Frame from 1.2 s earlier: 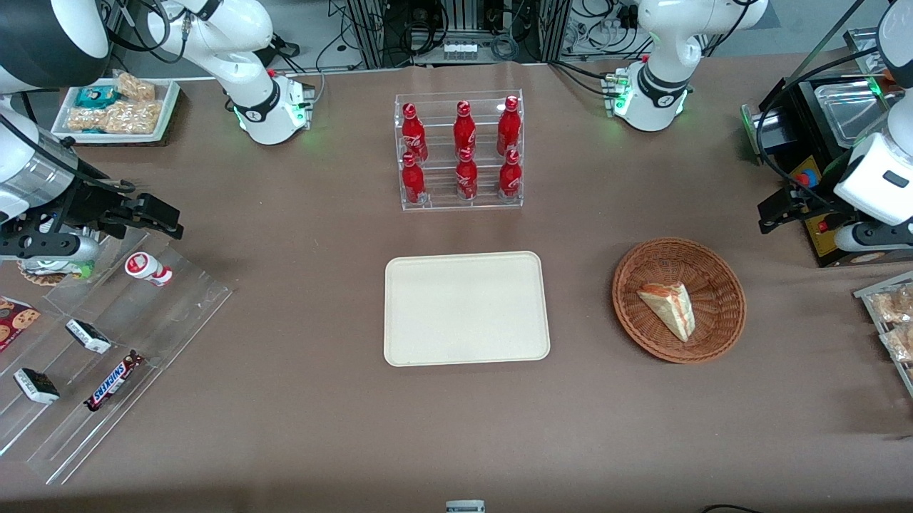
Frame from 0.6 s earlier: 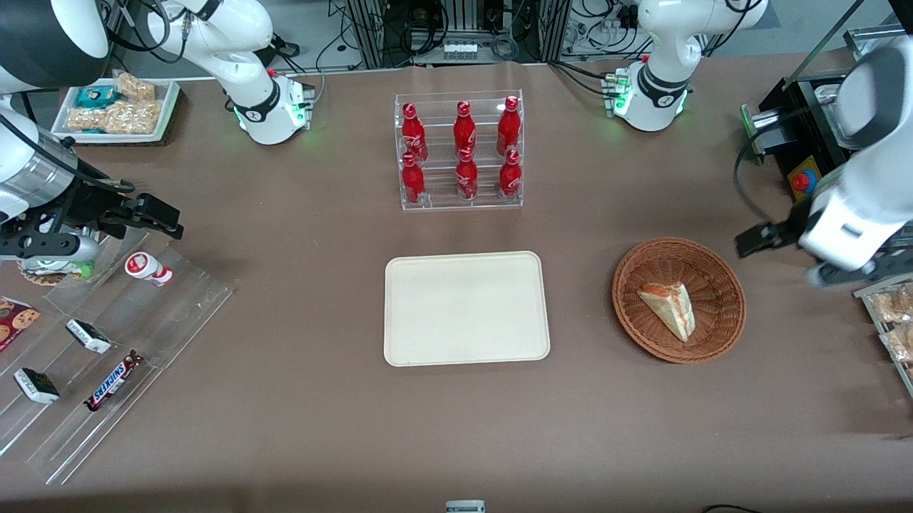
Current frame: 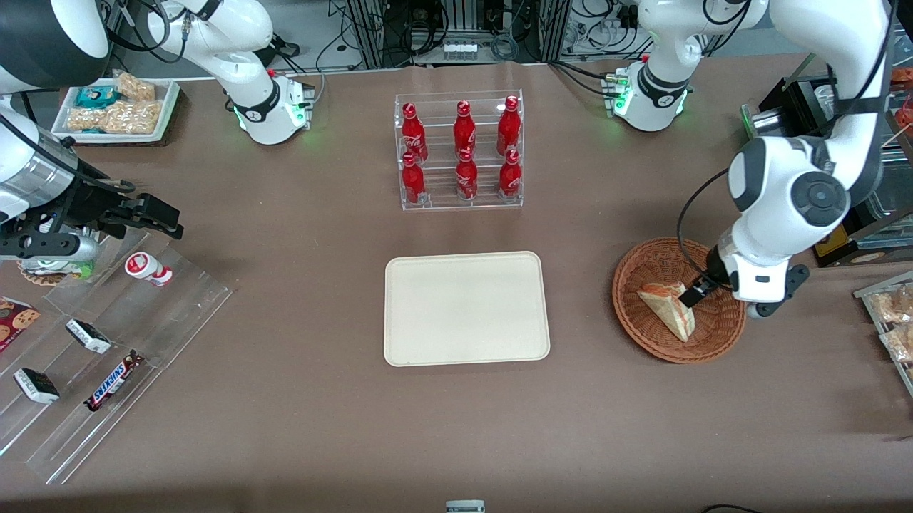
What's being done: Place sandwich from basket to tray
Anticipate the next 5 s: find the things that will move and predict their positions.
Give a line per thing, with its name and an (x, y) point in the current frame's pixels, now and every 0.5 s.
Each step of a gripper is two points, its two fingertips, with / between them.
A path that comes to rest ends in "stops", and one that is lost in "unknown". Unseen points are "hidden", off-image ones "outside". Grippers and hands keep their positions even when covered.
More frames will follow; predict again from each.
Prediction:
triangular sandwich: (669, 308) (671, 309) (673, 311) (675, 312) (560, 307) (483, 313) (479, 321) stops
gripper: (685, 301)/(713, 273) (661, 297)/(689, 272) (661, 304)/(679, 288) (670, 303)/(681, 295) (528, 282)/(538, 280) (480, 292)/(487, 291) (471, 303)/(489, 301) (470, 316)/(512, 309) (636, 311)/(682, 284) (719, 239)/(768, 215) (765, 198)/(821, 188)

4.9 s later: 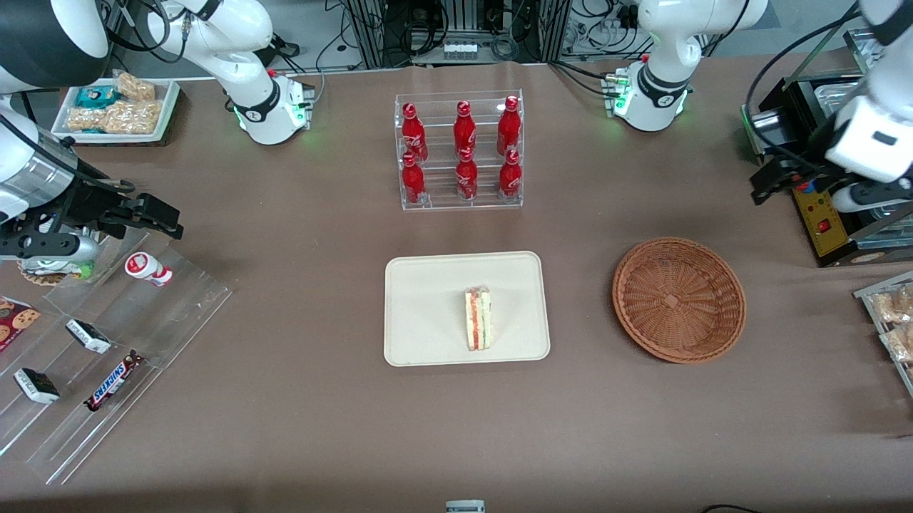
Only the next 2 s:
gripper: (756, 200)/(812, 189) (786, 195)/(841, 189) (804, 194)/(859, 187) (802, 197)/(857, 190) unknown

